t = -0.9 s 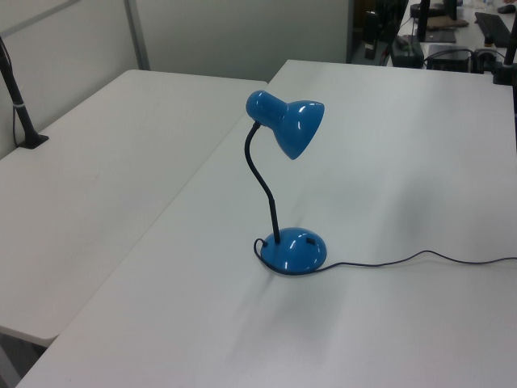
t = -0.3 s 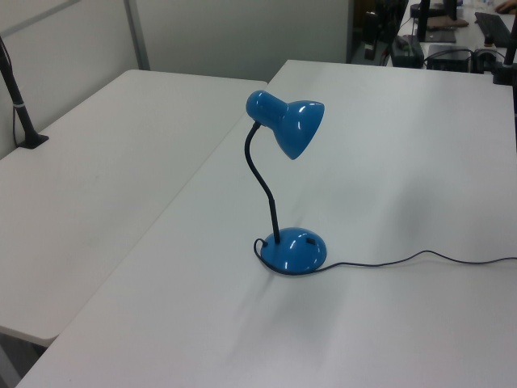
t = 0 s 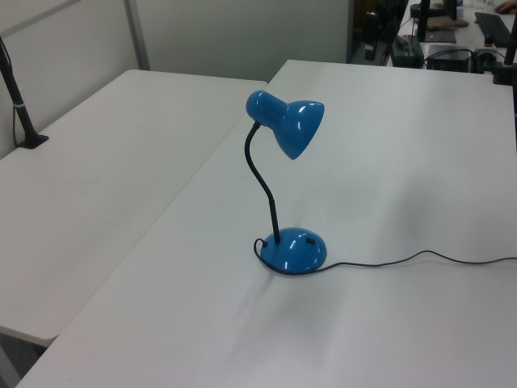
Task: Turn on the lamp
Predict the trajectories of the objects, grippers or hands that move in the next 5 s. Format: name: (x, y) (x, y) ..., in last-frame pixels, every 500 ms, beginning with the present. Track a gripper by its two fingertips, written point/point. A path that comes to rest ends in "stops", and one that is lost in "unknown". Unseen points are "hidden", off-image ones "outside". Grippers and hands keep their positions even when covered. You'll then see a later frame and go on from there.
gripper: (388, 44)/(371, 59) (392, 49)/(378, 65) (398, 56)/(401, 73) (398, 63)/(403, 80) (402, 80)/(405, 89) (403, 92)/(403, 92) (405, 100)/(405, 100) (404, 104)/(404, 104) (409, 126)/(409, 126) (400, 158)/(400, 158) (364, 180)/(364, 180)

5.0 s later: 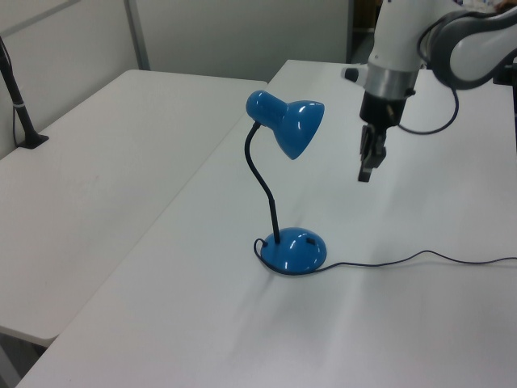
gripper: (363, 180)/(364, 181) (344, 200)/(344, 200) (328, 218)/(328, 218) (313, 222)/(313, 222) (312, 231)/(312, 231) (309, 237)/(309, 237) (307, 238)/(307, 238) (305, 238)/(305, 239) (305, 238)/(305, 238) (339, 220)/(339, 221) (372, 196)/(371, 218)

